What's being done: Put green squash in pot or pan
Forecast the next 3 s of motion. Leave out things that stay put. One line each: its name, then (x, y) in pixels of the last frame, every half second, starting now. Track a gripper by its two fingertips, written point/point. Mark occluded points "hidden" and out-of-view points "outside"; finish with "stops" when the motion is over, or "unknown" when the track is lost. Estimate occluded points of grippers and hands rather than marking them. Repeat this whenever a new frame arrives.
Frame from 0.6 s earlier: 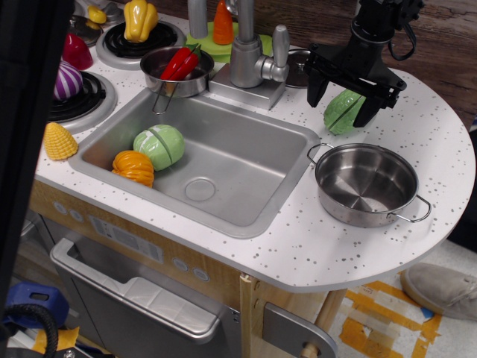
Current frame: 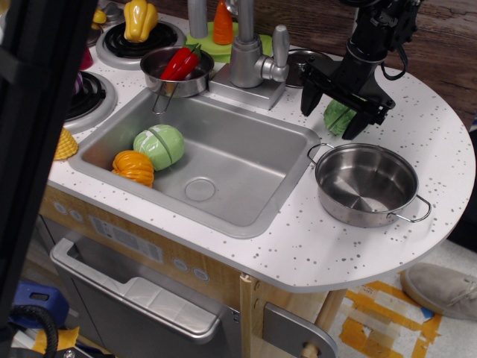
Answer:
bumpy green squash: (346, 111) (340, 106) (336, 101) (342, 92) (358, 87) (376, 113) (393, 148)
black robot gripper: (306, 115)/(347, 139) (308, 108)/(346, 134) (310, 104)/(344, 129) (316, 96)/(350, 119) (326, 94)/(365, 118) (341, 121)/(386, 144) (357, 157)/(405, 180)

